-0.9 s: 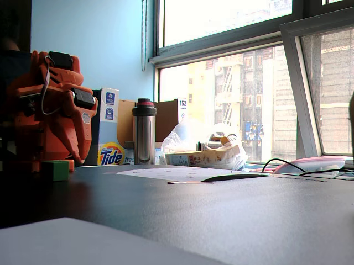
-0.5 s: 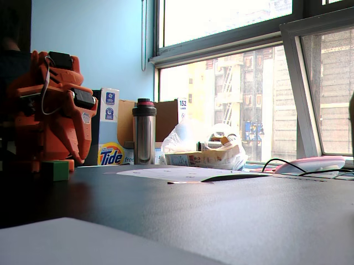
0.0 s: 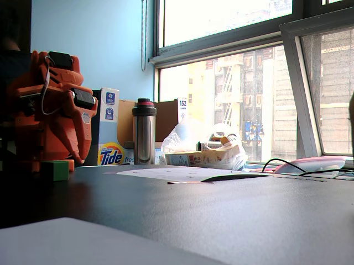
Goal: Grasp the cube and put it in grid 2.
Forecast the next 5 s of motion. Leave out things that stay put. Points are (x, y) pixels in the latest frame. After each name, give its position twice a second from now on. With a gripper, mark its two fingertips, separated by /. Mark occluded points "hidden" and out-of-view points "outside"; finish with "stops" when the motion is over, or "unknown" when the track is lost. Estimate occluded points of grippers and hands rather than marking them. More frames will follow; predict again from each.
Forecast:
green cube: (55, 171) (55, 171) (55, 171) (55, 171) (55, 171) (55, 171) (55, 171) (54, 171) (56, 161) (81, 123) (139, 108)
orange robot gripper: (80, 163)/(83, 160) (80, 163)/(82, 160) (78, 159)/(83, 155) (74, 151)/(86, 142) (59, 141)/(76, 129) (44, 158)/(57, 150) (42, 172)/(55, 164) (44, 172)/(58, 168) (48, 164)/(64, 162) (74, 123)/(91, 122) (128, 107)/(150, 107)

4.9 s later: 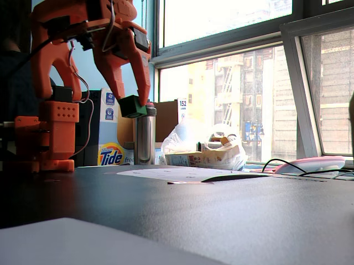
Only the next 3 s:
green cube: (132, 107) (165, 116) (198, 125) (208, 138) (210, 152) (208, 160) (206, 169)
orange robot gripper: (122, 105)/(144, 105) (156, 116)/(176, 115) (190, 127)/(209, 124) (199, 141)/(218, 138) (201, 152)/(222, 150) (200, 152)/(224, 149) (198, 153)/(227, 149)

